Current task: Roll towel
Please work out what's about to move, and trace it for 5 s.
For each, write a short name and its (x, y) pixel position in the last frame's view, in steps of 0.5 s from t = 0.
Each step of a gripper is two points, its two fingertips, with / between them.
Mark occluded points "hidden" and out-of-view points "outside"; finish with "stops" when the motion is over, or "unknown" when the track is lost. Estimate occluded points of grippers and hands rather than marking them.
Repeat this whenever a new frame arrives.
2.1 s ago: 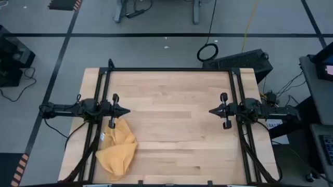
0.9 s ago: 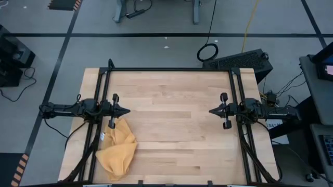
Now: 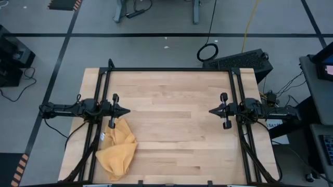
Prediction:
robot's left gripper: (130, 112)/(130, 112) (130, 112)/(130, 112) (130, 112)/(130, 112) (130, 112)/(130, 112) (130, 111)/(130, 111) (130, 110)/(130, 110) (123, 101)/(123, 101) (128, 98)/(128, 99) (136, 105)/(136, 106) (131, 114)/(131, 115) (130, 126)/(131, 134)
robot's right gripper: (209, 111)/(209, 111) (209, 111)/(209, 111) (209, 111)/(209, 111) (209, 111)/(209, 111) (209, 111)/(209, 111) (209, 111)/(209, 111) (208, 109)/(208, 109) (208, 109)/(208, 109) (215, 101)/(215, 101) (201, 102)/(201, 102) (191, 118)/(191, 118)

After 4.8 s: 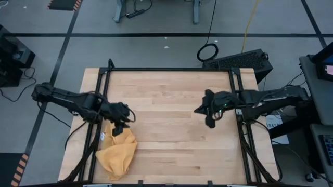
orange towel: (118, 149) (118, 149) (121, 148) (124, 147) (133, 142) (142, 137) (148, 133) (151, 133) (152, 132) (153, 131) (159, 131)
robot's left gripper: (130, 122)/(130, 128) (130, 129)/(133, 137) (133, 139)/(134, 142) (142, 131)/(142, 131) (154, 117)/(154, 117) (154, 96)/(154, 96) (155, 111)/(155, 111) (163, 126)/(163, 126) (165, 126)/(165, 126) (156, 121)/(156, 128) (144, 123)/(145, 131)
robot's right gripper: (194, 112)/(194, 112) (186, 123)/(186, 123) (181, 127)/(181, 127) (169, 131)/(169, 131) (159, 130)/(159, 128) (162, 131)/(162, 128) (170, 118)/(171, 115) (167, 126)/(166, 119) (167, 128)/(166, 125) (175, 125)/(175, 125) (193, 134)/(193, 134)

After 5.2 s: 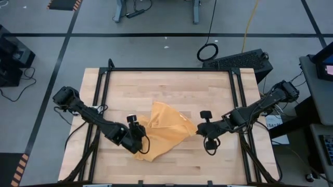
orange towel: (161, 131) (162, 130) (166, 114) (169, 119) (173, 124) (174, 127) (173, 128) (171, 127) (169, 127) (168, 127) (165, 131)
robot's left gripper: (144, 127)/(145, 133) (150, 124)/(150, 124) (154, 122)/(154, 122) (156, 145)/(154, 151) (149, 117)/(150, 126) (153, 118)/(151, 127) (166, 122)/(165, 131) (177, 124)/(178, 137) (179, 126)/(180, 133) (178, 129)/(178, 129) (160, 155)/(160, 155)
robot's right gripper: (196, 133)/(196, 133) (195, 126)/(195, 126) (199, 106)/(199, 106) (204, 126)/(204, 126) (205, 134)/(205, 134) (203, 137)/(203, 137) (193, 139)/(193, 139) (185, 124)/(185, 124) (182, 124)/(182, 124) (182, 129)/(182, 128) (194, 140)/(193, 134)

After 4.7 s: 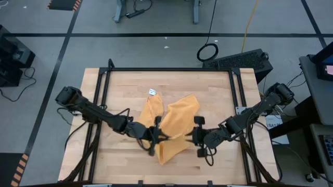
orange towel: (168, 127) (163, 133) (162, 134) (161, 135) (161, 135) (161, 131) (162, 113) (163, 96) (161, 97) (160, 116) (162, 123)
robot's left gripper: (172, 141)/(172, 141) (155, 161)/(155, 161) (147, 164)/(147, 164) (147, 161)/(147, 161) (147, 161)/(147, 161) (149, 148)/(149, 148) (153, 90)/(153, 90) (140, 46)/(140, 46) (121, 96)/(121, 96) (128, 126)/(128, 126) (131, 144)/(131, 144)
robot's right gripper: (187, 142)/(186, 138) (197, 136)/(197, 129) (191, 119)/(191, 113) (188, 111)/(187, 105) (189, 112)/(188, 107) (193, 109)/(193, 109) (197, 69)/(197, 68) (205, 47)/(205, 47) (202, 90)/(202, 89) (201, 121)/(200, 120) (202, 132)/(202, 132)

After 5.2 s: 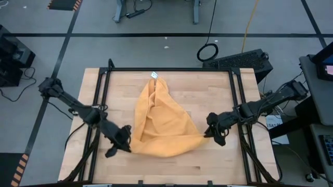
robot's left gripper: (131, 152)/(131, 152) (133, 153)/(131, 159) (143, 109)/(147, 118) (142, 93)/(148, 98) (134, 95)/(140, 97) (143, 86)/(149, 87) (147, 83)/(153, 85) (155, 84)/(155, 84) (159, 96)/(159, 96) (157, 92)/(157, 92) (156, 92)/(156, 92)
robot's right gripper: (204, 137)/(204, 135) (194, 122)/(196, 117) (184, 95)/(188, 91) (176, 94)/(179, 92) (172, 107)/(176, 106) (190, 102)/(195, 98) (190, 96)/(194, 92) (176, 87)/(179, 85) (171, 96)/(175, 95) (171, 95)/(173, 94) (172, 97)/(172, 97)

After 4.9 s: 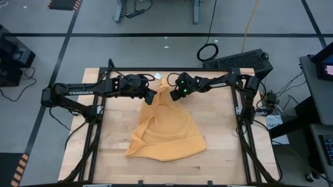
orange towel: (166, 128) (166, 128) (166, 128) (171, 122) (174, 117) (175, 116) stops
robot's left gripper: (157, 92)/(157, 92) (155, 92)/(156, 92) (155, 92)/(155, 92) (140, 84)/(140, 84) (137, 79)/(138, 79) (141, 78)/(142, 79) (141, 82)/(146, 83) (146, 104)/(150, 107) (147, 111)/(151, 113) (151, 113)/(157, 116) (153, 114)/(153, 115)
robot's right gripper: (172, 96)/(172, 96) (170, 94)/(173, 94) (171, 95)/(172, 95) (189, 90)/(189, 90) (201, 89)/(201, 89) (202, 93)/(204, 92) (198, 99)/(202, 96) (199, 106)/(203, 103) (200, 121)/(204, 118) (191, 126)/(196, 125) (191, 123)/(196, 121)

